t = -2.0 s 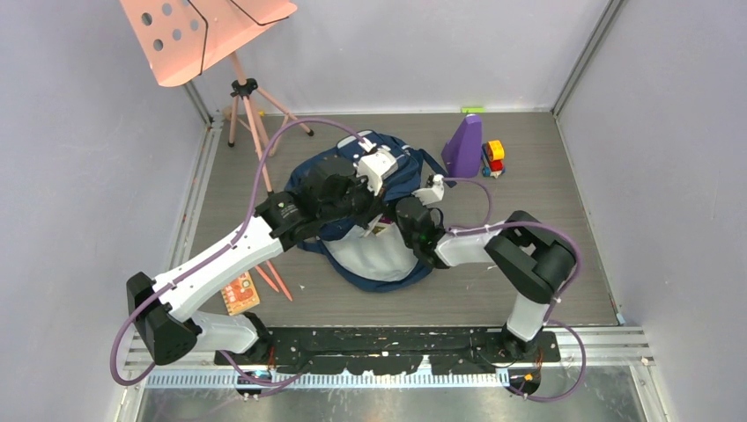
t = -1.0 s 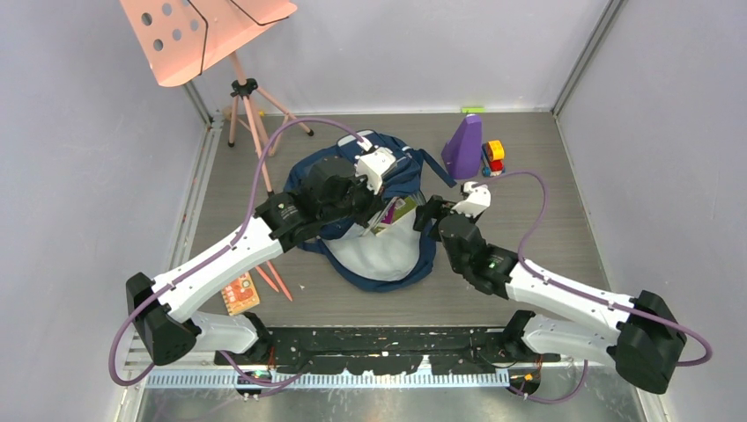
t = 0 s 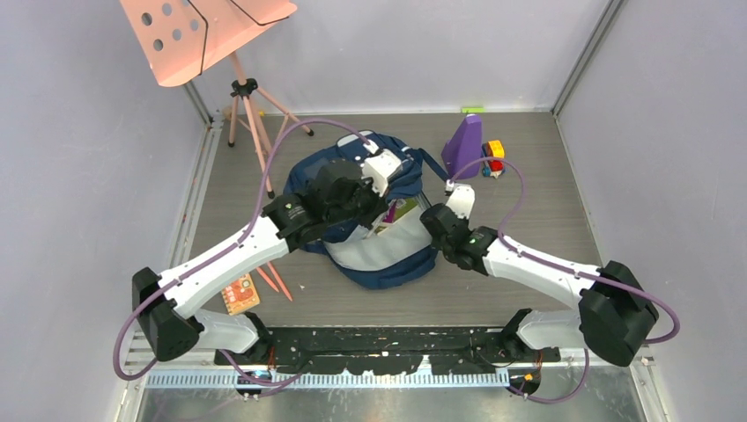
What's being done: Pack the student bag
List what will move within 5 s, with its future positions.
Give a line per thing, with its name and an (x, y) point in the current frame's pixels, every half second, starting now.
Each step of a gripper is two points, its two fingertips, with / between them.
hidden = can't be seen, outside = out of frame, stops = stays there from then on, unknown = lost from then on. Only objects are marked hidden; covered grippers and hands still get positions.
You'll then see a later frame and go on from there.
navy blue backpack: (366, 210) (373, 211) (373, 212) (373, 212) (373, 212) (381, 209) (382, 209) stops
robot's left gripper: (388, 206)/(388, 206) (421, 237)/(423, 239) (374, 214)/(402, 238) (304, 248)/(335, 251) (305, 261)/(329, 261) (334, 257)/(348, 259) (348, 260)/(355, 261) (350, 265)/(353, 265) (353, 265)/(354, 266) (372, 272)/(373, 272) (415, 277)/(415, 277)
robot's right gripper: (443, 233)/(443, 233) (459, 223)/(459, 223) (459, 214)/(487, 222) (437, 224)/(459, 232) (440, 230)/(442, 231) (454, 213)/(454, 213) stops

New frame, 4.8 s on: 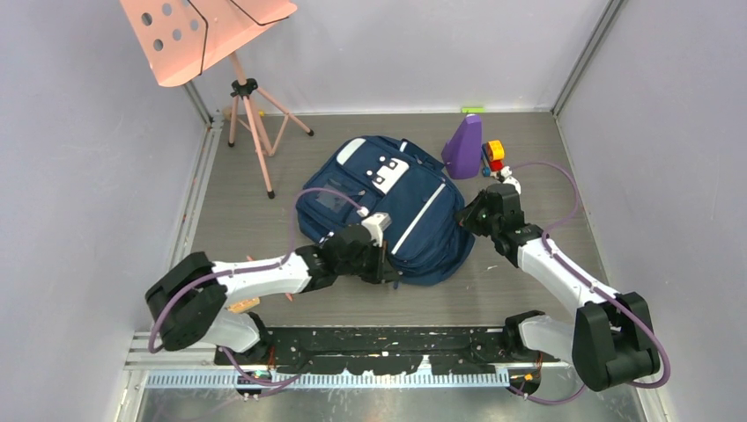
navy blue backpack: (386, 211) (386, 211) (386, 211) (386, 211) (386, 211) (386, 210) (385, 209) (382, 205) (386, 199) stops
robot's left gripper: (399, 276)/(399, 276) (427, 277)/(428, 277) (389, 260)/(414, 265) (335, 265)/(361, 259) (334, 259)/(355, 250) (341, 256)/(349, 253) (340, 251)/(341, 251) (328, 234)/(329, 233) (331, 215)/(332, 215) (309, 206)/(330, 203) (311, 219)/(334, 217)
robot's right gripper: (458, 216)/(458, 216) (458, 216)/(458, 216) (458, 213)/(477, 222) (433, 248)/(451, 251) (413, 274)/(430, 275) (413, 283)/(427, 283) (417, 277)/(417, 277) (415, 270)/(415, 270) (417, 274)/(417, 274) (418, 274)/(433, 277) (409, 266)/(429, 264)

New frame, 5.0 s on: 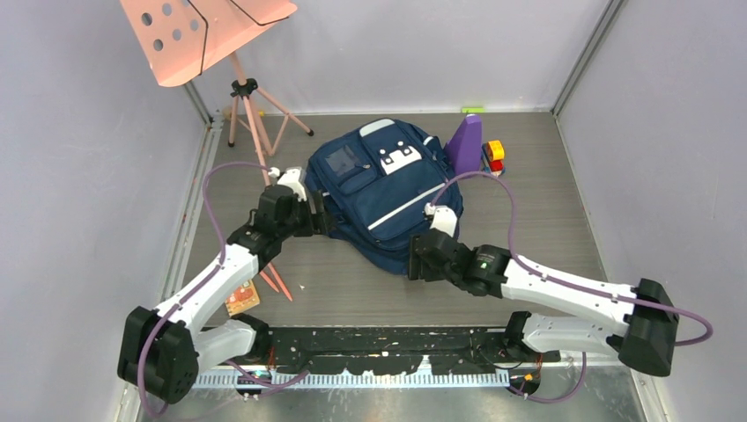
robot's left gripper: (311, 220)/(334, 218) (326, 227)/(348, 228) (333, 232)/(354, 238) (375, 245)/(389, 260) (392, 248)/(403, 267) (398, 253)/(403, 263) (400, 256)/(401, 256) (368, 256)/(368, 256) (349, 256)/(357, 260) (379, 243)/(397, 260) (402, 254)/(407, 260)
robot's right gripper: (407, 267)/(428, 264) (396, 271)/(413, 268) (401, 264)/(407, 264) (408, 265)/(408, 265) (410, 267)/(410, 267) (411, 268)/(411, 268) (419, 260)/(419, 260) (424, 255)/(424, 255) (421, 255)/(421, 255) (427, 256)/(427, 256) (428, 256)/(428, 256)

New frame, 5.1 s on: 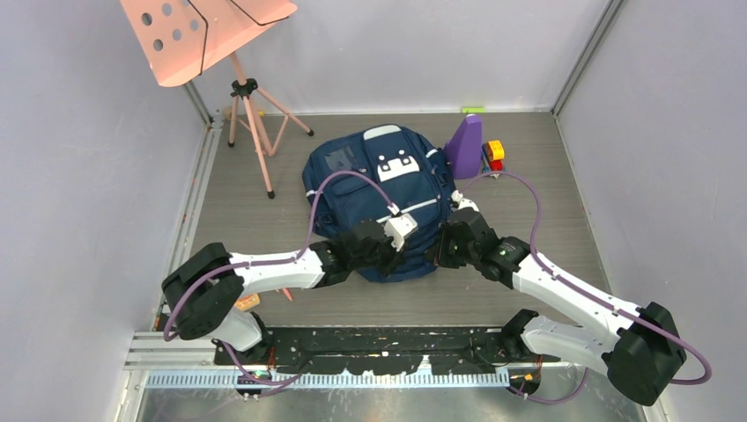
navy blue backpack: (378, 202) (373, 204) (368, 206) (365, 207) (365, 207) (365, 207) (364, 207) (363, 207) (359, 206) (353, 204) (349, 203)
robot's left gripper: (404, 257)/(405, 259) (388, 255)/(389, 256) (343, 257)/(344, 258) (343, 260)/(344, 260) (343, 260)/(344, 260) (342, 260)/(343, 260) (333, 256)/(334, 256) stops
robot's right gripper: (428, 256)/(428, 256) (427, 249)/(427, 249) (435, 249)/(436, 249) (393, 270)/(410, 262) (374, 269)/(388, 260) (378, 262)/(379, 262) (406, 254)/(406, 254) (373, 263)/(383, 257) (369, 264)/(382, 256) (363, 257)/(379, 246) (359, 256)/(369, 248)

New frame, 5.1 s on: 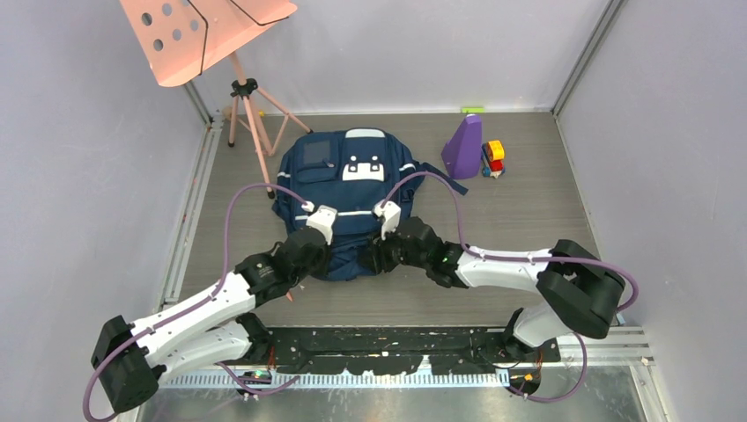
robot's left gripper: (329, 255)/(330, 255) (329, 254)/(330, 255) (327, 251)/(340, 257) (367, 240)/(385, 255) (364, 241)/(374, 249) (366, 238)/(366, 239) (364, 237)/(365, 237) (362, 238)/(363, 238) (361, 239)/(362, 239) (355, 238)/(363, 241) (349, 248)/(363, 256)
robot's right gripper: (358, 261)/(366, 254) (360, 259)/(370, 250) (370, 257)/(390, 246) (409, 228)/(434, 226) (413, 237)/(438, 235) (386, 254)/(402, 243) (365, 257)/(375, 244) (358, 255)/(364, 248) (356, 257)/(361, 251) (361, 254)/(361, 254) (376, 254)/(376, 254)

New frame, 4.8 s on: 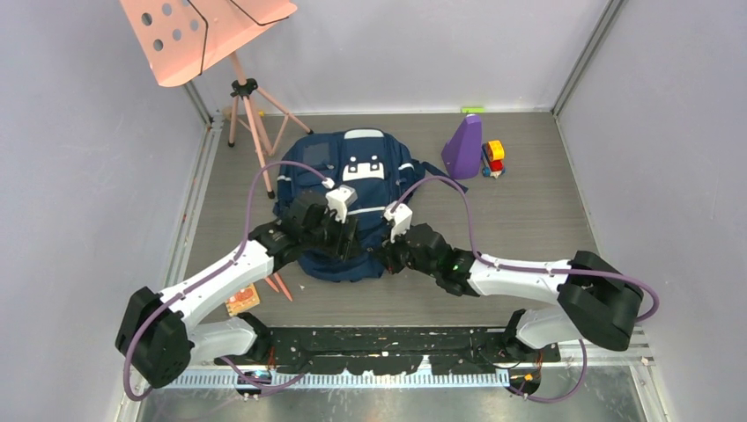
robot's left gripper: (348, 244)/(362, 251) (361, 256)/(361, 257) (357, 253)/(357, 253) (345, 257)/(345, 257) (352, 243)/(368, 253) (381, 236)/(397, 251) (384, 243)/(385, 244) (382, 251)/(382, 252) (378, 257)/(379, 258) (365, 250)/(388, 270) (318, 220)/(347, 222)
robot's right gripper: (373, 253)/(373, 253) (384, 257)/(385, 257) (410, 247)/(410, 247) (418, 231)/(418, 231) (416, 228)/(416, 228) (416, 228)/(416, 228) (417, 229)/(417, 229) (420, 225)/(421, 225) (421, 220)/(421, 220) (432, 207)/(454, 205) (404, 210)/(423, 207)

